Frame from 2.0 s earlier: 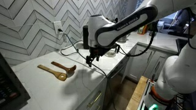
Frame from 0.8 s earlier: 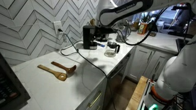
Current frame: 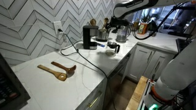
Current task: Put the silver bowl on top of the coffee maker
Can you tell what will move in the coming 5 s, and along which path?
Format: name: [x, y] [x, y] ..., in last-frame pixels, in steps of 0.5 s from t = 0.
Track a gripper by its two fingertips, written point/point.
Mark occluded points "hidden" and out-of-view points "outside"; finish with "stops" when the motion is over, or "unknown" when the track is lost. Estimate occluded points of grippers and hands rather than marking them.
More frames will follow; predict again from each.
gripper: [115, 32]/[107, 32] [116, 32]/[108, 32] [124, 34]/[116, 34] [124, 36]/[117, 35] [124, 37]/[117, 35] [125, 41]/[118, 40] [123, 43]/[117, 42] [121, 44]/[115, 43] [120, 45]/[115, 44] [119, 46]/[115, 44] [118, 46]/[115, 45]

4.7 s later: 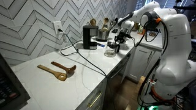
silver bowl: [112, 45] [112, 45] [112, 45] [111, 44] [110, 43] [110, 39] [111, 32] [110, 26] [103, 25] [97, 24] [93, 23]
gripper: [118, 46]/[115, 45] [118, 46]/[115, 45] [117, 46]/[115, 46] [116, 45]/[115, 45] [115, 43]/[115, 43] [115, 40]/[115, 40] [116, 32]/[116, 32] [116, 26]/[116, 26] [108, 25]/[108, 25] [102, 25]/[101, 25] [98, 26]/[98, 26]

